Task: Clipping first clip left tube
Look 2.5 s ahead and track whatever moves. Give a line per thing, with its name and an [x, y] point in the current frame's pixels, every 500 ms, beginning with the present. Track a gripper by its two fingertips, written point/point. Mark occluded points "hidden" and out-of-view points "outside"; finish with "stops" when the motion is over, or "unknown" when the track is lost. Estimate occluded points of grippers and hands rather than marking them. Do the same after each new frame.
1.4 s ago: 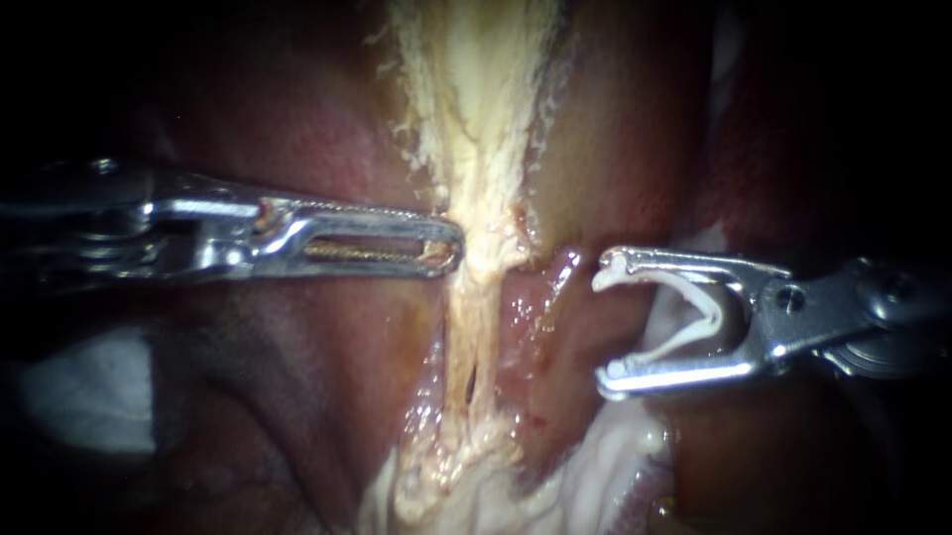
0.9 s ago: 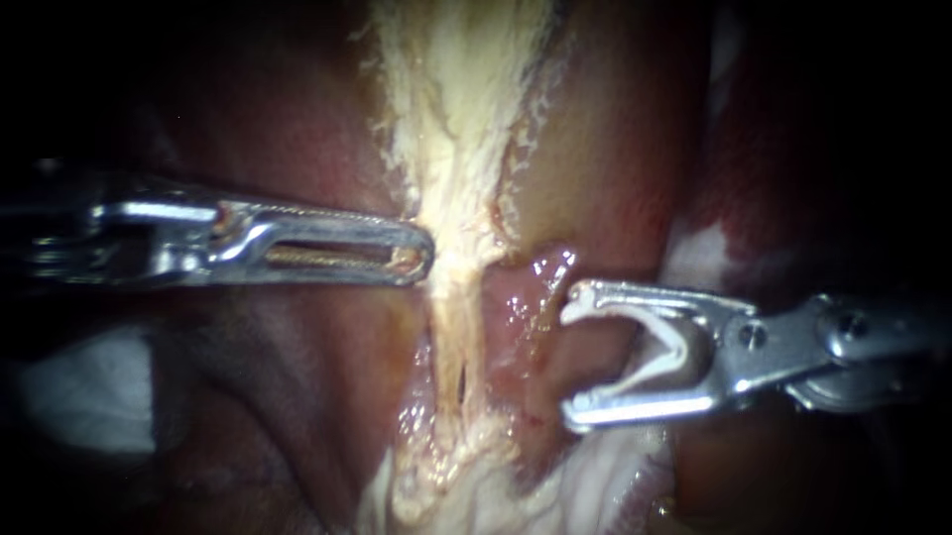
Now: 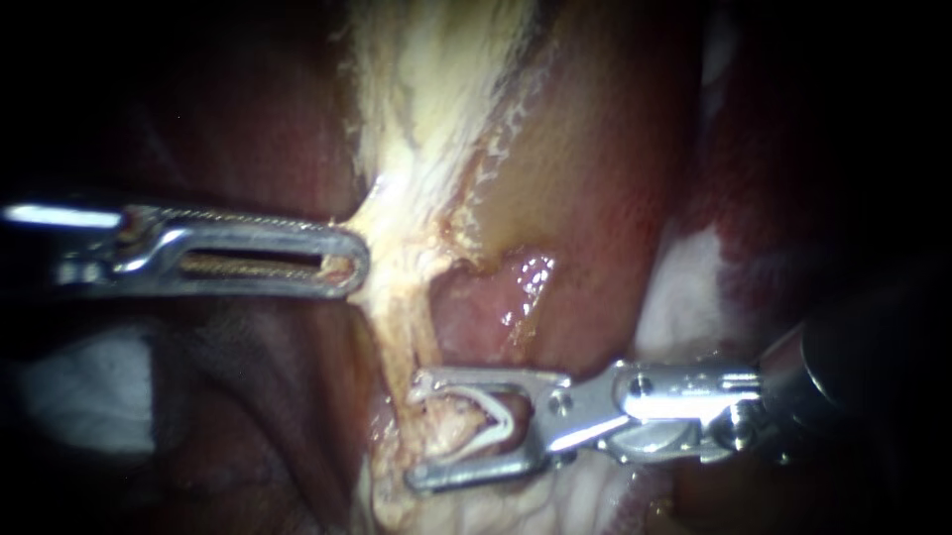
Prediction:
white surgical clip: [466, 422] [455, 413] [443, 432] [416, 473] [397, 455] [373, 438]
right gripper: [415, 379]/[409, 480] [406, 369]/[398, 467] [391, 386]/[388, 486] [359, 431]/[367, 528] [342, 421]/[338, 504] [326, 425]/[321, 449]

